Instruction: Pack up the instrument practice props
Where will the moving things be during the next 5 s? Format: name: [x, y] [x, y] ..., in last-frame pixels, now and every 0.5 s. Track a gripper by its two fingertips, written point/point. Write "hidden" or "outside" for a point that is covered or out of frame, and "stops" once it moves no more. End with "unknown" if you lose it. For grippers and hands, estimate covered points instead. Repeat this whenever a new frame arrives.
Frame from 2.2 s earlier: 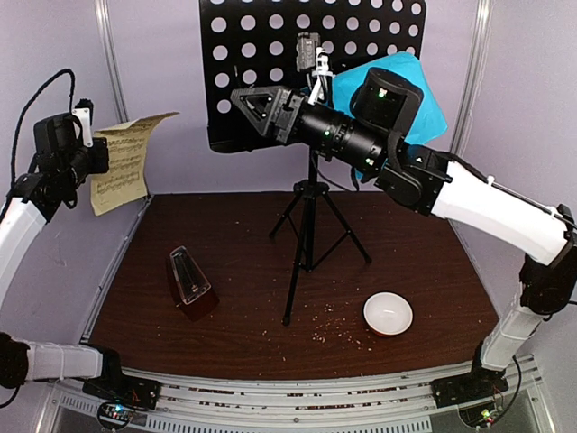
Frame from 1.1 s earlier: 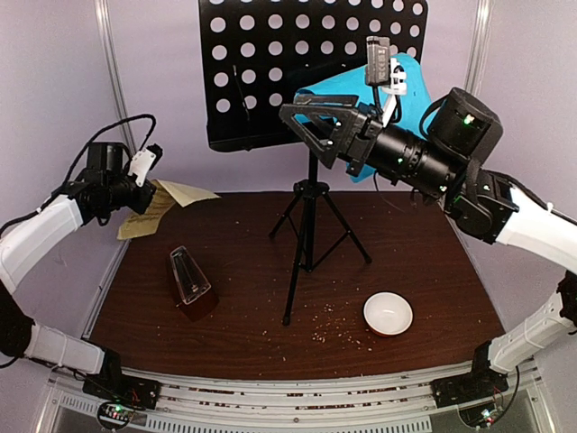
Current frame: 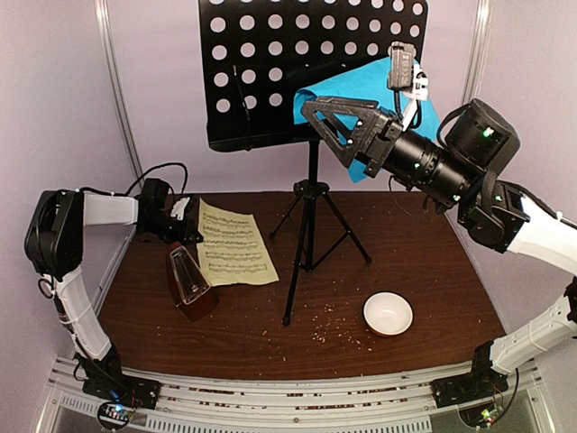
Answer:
blue sheet music: [373, 110] [373, 110] [373, 110] [373, 110] [373, 110] [373, 106] [357, 111] [357, 123] [365, 134] [359, 131] [351, 127]
black tripod music stand: [313, 141] [313, 141] [313, 141] [313, 141] [313, 141] [309, 139] [302, 140] [309, 141] [322, 143] [334, 144] [340, 144]
left gripper: [200, 237]/[200, 241] [218, 229]/[217, 233] [237, 222]/[234, 225] [263, 224]/[259, 227] [295, 233]/[289, 235] [309, 234]/[304, 237] [297, 233]/[295, 237] [295, 238]/[294, 242] [297, 244]/[297, 248] [275, 234]/[284, 245] [256, 220]/[270, 235]
right gripper: [303, 107]/[316, 99] [318, 158]/[336, 148] [333, 208]/[356, 196] [347, 231]/[369, 221] [360, 234]/[376, 228] [367, 235]/[380, 231] [347, 231]/[356, 227] [331, 230]/[340, 226] [321, 231]/[332, 225] [329, 227]/[339, 223] [333, 223]/[342, 222]

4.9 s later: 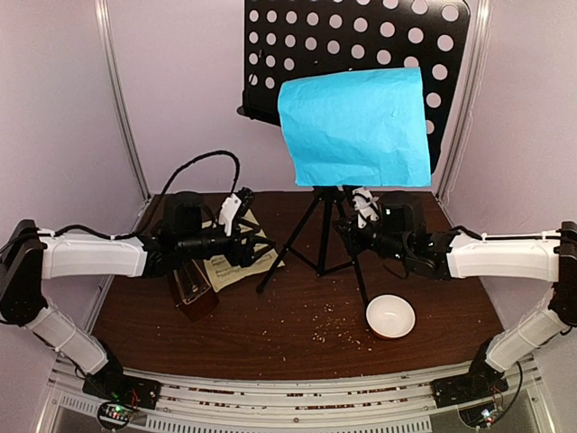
blue sheet music: [355, 128] [341, 125] [328, 126] [331, 123] [330, 125] [327, 98] [326, 72] [328, 70] [329, 67] stops
black tripod music stand: [343, 144] [333, 142] [327, 143] stops
left gripper: [260, 227]/[274, 244] [247, 201]/[260, 215] [273, 177]/[283, 189] [279, 172]/[287, 186] [283, 172]/[287, 178] [272, 124]/[274, 128] [265, 81]/[267, 85] [273, 75]/[275, 78] [282, 68]/[283, 71] [286, 69]/[288, 73] [284, 64]/[286, 68]
right gripper: [334, 224]/[343, 222] [329, 222]/[339, 221] [333, 215]/[351, 215] [341, 224]/[360, 222] [342, 226]/[362, 224] [344, 232]/[362, 227] [340, 249]/[356, 240] [330, 274]/[344, 259] [319, 299]/[333, 279] [326, 155]/[330, 149] [338, 110]/[344, 107]

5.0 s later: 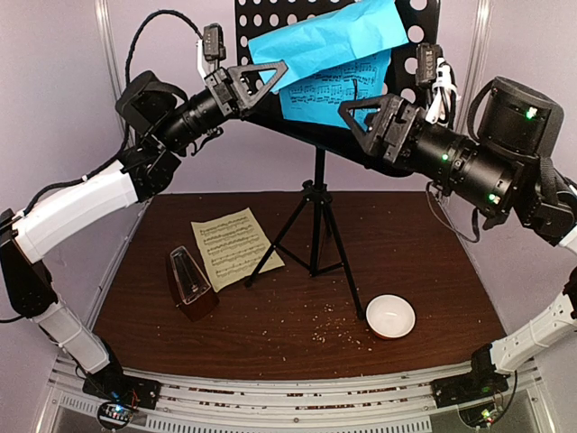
blue sheet music: [331, 63] [331, 62] [331, 63] [329, 66] [319, 75] [281, 66] [198, 62] [152, 84] [144, 151] [133, 198] [171, 222]
left gripper: [284, 64]/[286, 68] [284, 62]/[286, 66] [284, 63]/[286, 66] [284, 63]/[286, 67] [279, 61]/[281, 65] [245, 50]/[247, 54] [179, 39]/[181, 43] [141, 65]/[143, 68] [143, 137]/[144, 141] [136, 181]/[136, 185] [175, 216]/[175, 219]
right gripper: [339, 108]/[344, 105] [337, 109]/[344, 107] [342, 110]/[349, 108] [345, 112]/[352, 110] [346, 119]/[353, 117] [347, 117]/[353, 115] [344, 117]/[353, 115] [341, 118]/[353, 115] [349, 112]/[369, 118] [326, 192]/[348, 177] [294, 253]/[317, 227]

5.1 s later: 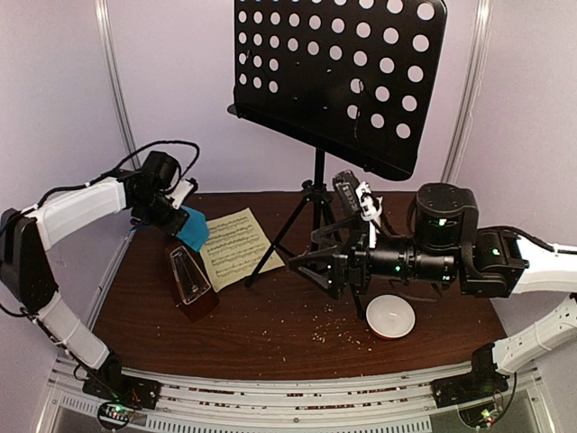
blue sheet music: [179, 226] [206, 226] [207, 225] [211, 231] [219, 236] [225, 227] [234, 229] [247, 245] stops
left gripper: [184, 222]/[184, 226] [195, 234]/[193, 238] [193, 237]/[191, 241] [203, 240]/[202, 243] [218, 254]/[217, 257] [228, 259]/[220, 267] [235, 244]/[223, 253] [245, 221]/[238, 226] [271, 225]/[277, 239] [290, 217]/[295, 224] [298, 222]/[298, 227]
right gripper: [288, 263]/[312, 235] [284, 260]/[307, 235] [274, 266]/[297, 240] [270, 267]/[292, 242] [268, 267]/[290, 242] [266, 267]/[289, 242] [275, 273]/[298, 248] [296, 286]/[319, 264] [319, 290]/[336, 284] [333, 271]/[351, 266] [332, 270]/[350, 265]

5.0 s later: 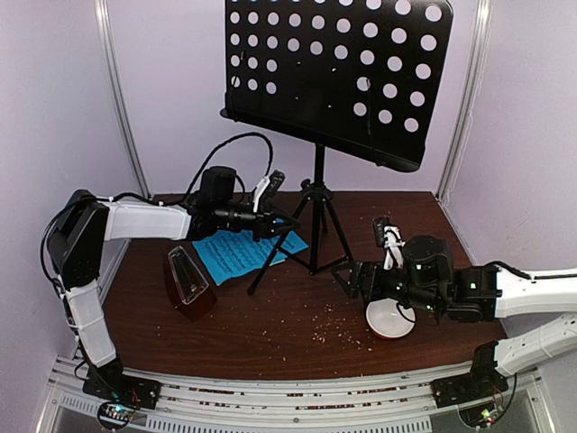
blue sheet music: [247, 245] [246, 245] [233, 246] [230, 247] stops
black tripod music stand: [327, 143] [318, 143] [321, 150] [321, 152] [321, 152] [321, 152] [321, 152] [321, 152] [320, 153] [317, 154] [313, 154]
left gripper: [298, 222]/[298, 226] [298, 231]/[297, 235] [314, 246]/[311, 249] [317, 244]/[314, 249] [310, 225]/[309, 235] [304, 207]/[305, 221] [305, 201]/[306, 215] [308, 201]/[308, 211] [309, 203]/[309, 208] [306, 204]/[306, 208] [302, 205]/[302, 208]
right gripper: [332, 270]/[350, 265] [334, 267]/[352, 263] [342, 267]/[357, 256] [347, 263]/[359, 255] [347, 261]/[359, 255] [347, 259]/[360, 254] [348, 258]/[360, 254] [348, 258]/[361, 254] [347, 259]/[359, 254] stops

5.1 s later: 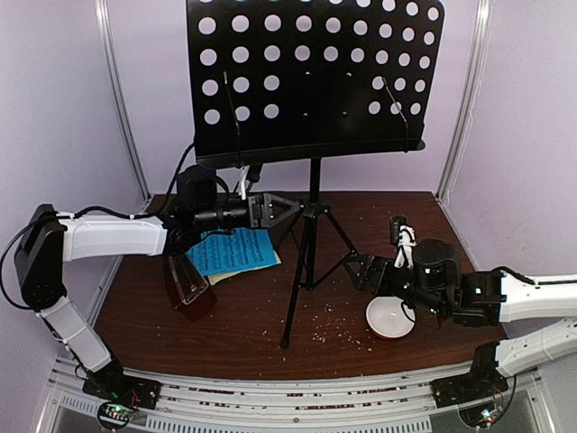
left gripper: [301, 205]/[301, 207] [300, 202]/[301, 207] [302, 200]/[303, 206] [302, 198]/[303, 202] [301, 198]/[301, 201] [298, 194]/[301, 203] [298, 193]/[303, 207] [305, 201]/[306, 211] [306, 204]/[306, 209] [302, 205]/[302, 208] [300, 201]/[301, 205]
right gripper: [343, 262]/[355, 256] [342, 262]/[355, 256] [340, 262]/[355, 255] [338, 263]/[354, 256] [337, 265]/[353, 257] [335, 266]/[352, 258] stops

